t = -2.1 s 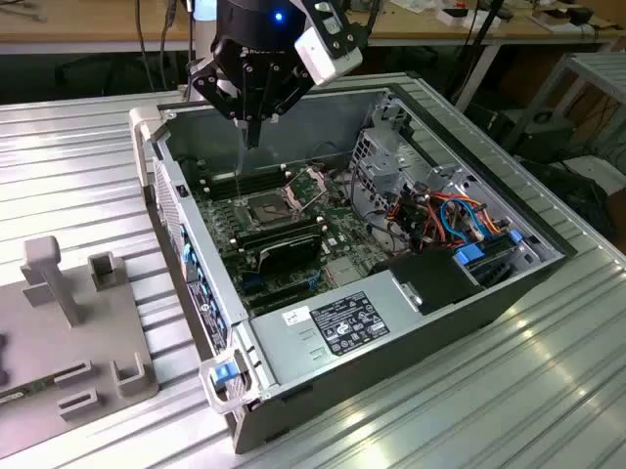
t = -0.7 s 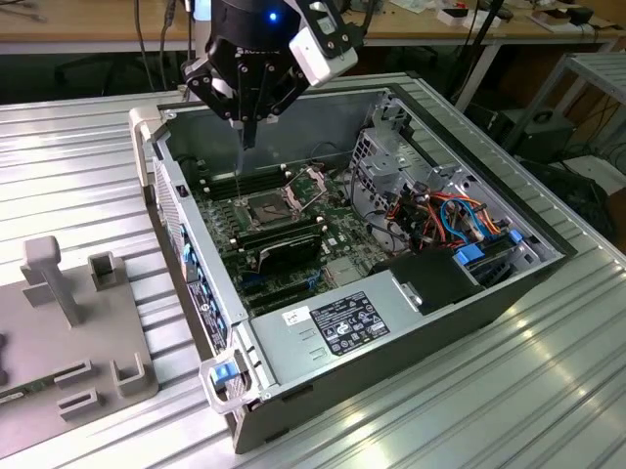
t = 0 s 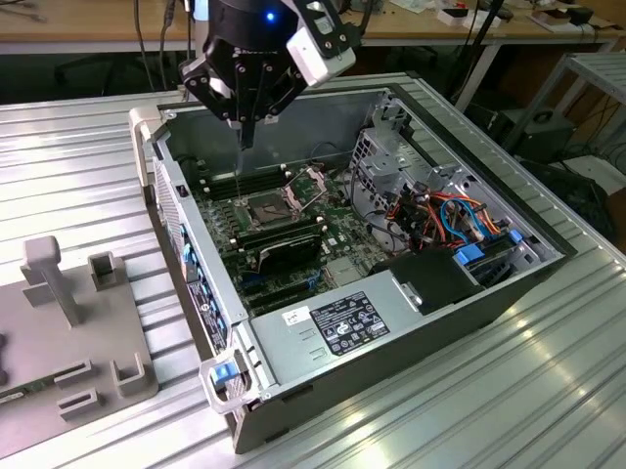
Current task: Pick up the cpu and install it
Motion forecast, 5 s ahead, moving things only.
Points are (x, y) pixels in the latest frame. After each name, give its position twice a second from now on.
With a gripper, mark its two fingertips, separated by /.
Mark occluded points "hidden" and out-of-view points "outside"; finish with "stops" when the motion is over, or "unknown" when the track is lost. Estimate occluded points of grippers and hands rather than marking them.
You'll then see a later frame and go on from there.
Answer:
gripper: (246, 150)/(246, 150) (242, 151)/(242, 151) (238, 152)/(237, 152) (233, 153)/(232, 153) (228, 153)/(227, 153) (223, 154)/(222, 154) (222, 154)/(221, 154) stops

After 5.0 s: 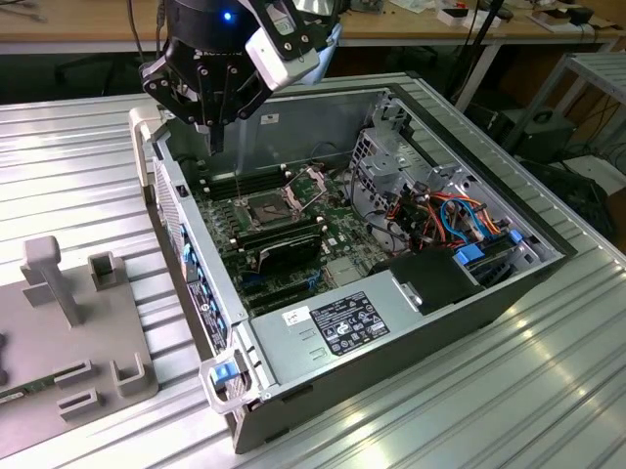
gripper: (217, 155)/(217, 155) (217, 155)/(216, 155) (216, 155)/(215, 155) (211, 156)/(210, 156) (209, 156)/(208, 156) (209, 156)/(208, 157) (208, 156)/(208, 157) (204, 157)/(204, 157) (195, 159)/(194, 159) (185, 160)/(185, 160) (184, 160)/(184, 160)

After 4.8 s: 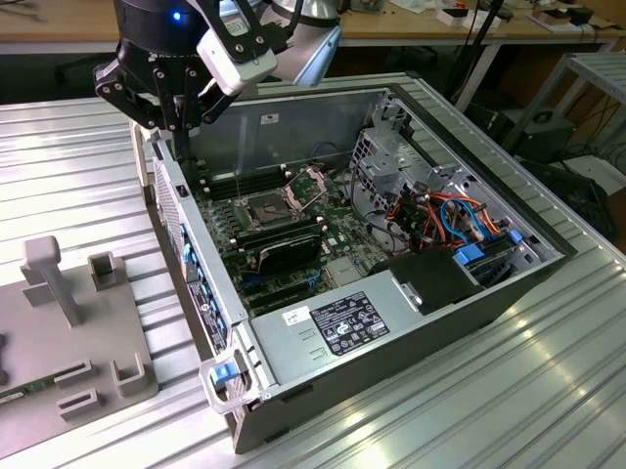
gripper: (184, 160)/(184, 160) (184, 160)/(183, 160) (183, 161)/(182, 161) (181, 161)/(181, 161) (175, 162)/(175, 162) (175, 162)/(175, 162) (175, 162)/(174, 162) (175, 162)/(174, 162) (175, 162)/(174, 162) (170, 163)/(169, 163) (161, 164)/(160, 164)

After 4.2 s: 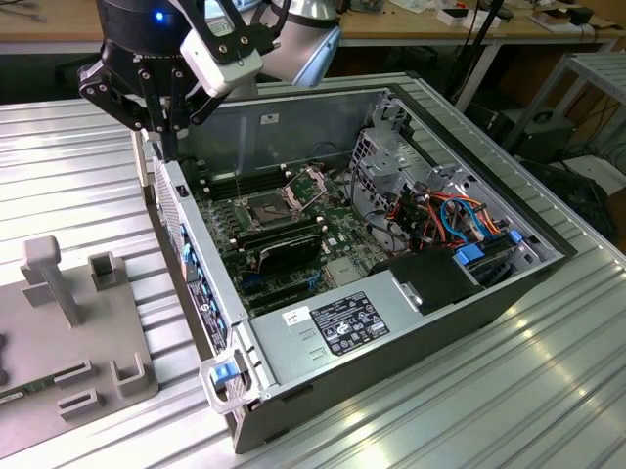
gripper: (174, 162)/(173, 162) (166, 163)/(166, 163) (157, 165)/(156, 165) (148, 166)/(148, 166) (143, 167)/(143, 167) (139, 167)/(139, 168) (133, 168)/(133, 169) (129, 169)/(129, 169) (126, 170)/(126, 170) stops

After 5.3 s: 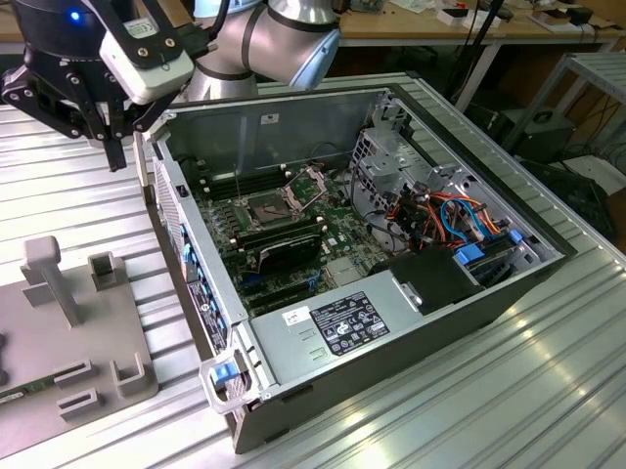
gripper: (122, 170)/(122, 170) (122, 170)/(121, 170) (115, 171)/(114, 172) (103, 173)/(103, 173) (94, 175)/(93, 175) (86, 176)/(85, 176) (79, 177)/(78, 177) (74, 178)/(73, 178) (67, 179)/(66, 179) stops

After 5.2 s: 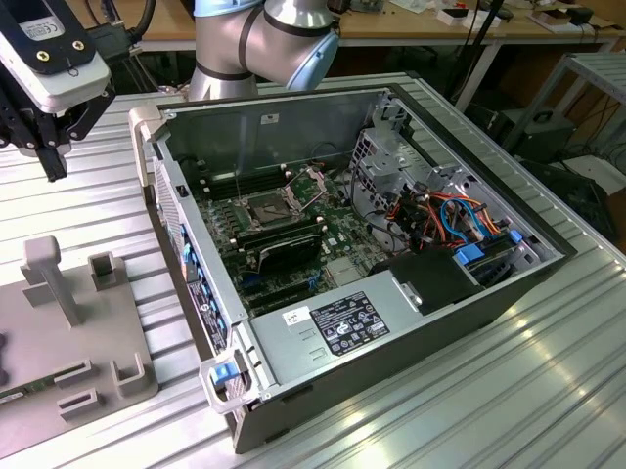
gripper: (63, 180)/(62, 180) (63, 180)/(62, 180) (38, 186)/(37, 186) (30, 188)/(29, 188) (26, 188)/(26, 189) (26, 188)/(25, 189) (26, 188)/(25, 189) (24, 189)/(23, 189) (21, 190)/(20, 190) stops

